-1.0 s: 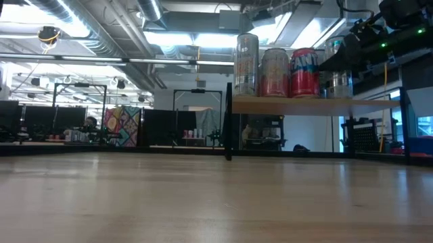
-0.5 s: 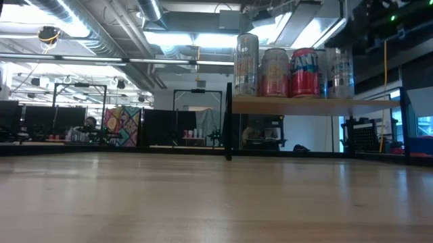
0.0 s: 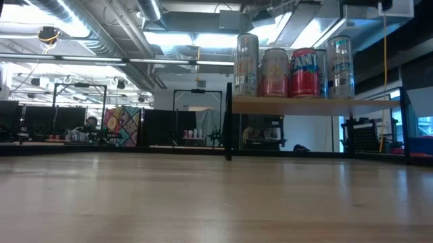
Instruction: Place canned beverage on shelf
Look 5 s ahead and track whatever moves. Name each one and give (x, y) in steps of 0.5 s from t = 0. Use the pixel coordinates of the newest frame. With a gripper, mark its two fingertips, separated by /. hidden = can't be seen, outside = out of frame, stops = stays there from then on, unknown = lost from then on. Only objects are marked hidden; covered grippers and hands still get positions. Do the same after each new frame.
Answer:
left gripper: outside outside outside outside outside outside (131, 16)/(138, 38) (114, 43)/(124, 60) (107, 45)/(118, 63) stops
right gripper: outside outside outside outside outside outside (341, 22)/(344, 24) (342, 21)/(345, 24) (336, 55)/(338, 57) (337, 58)/(340, 61) (339, 61)/(342, 64)

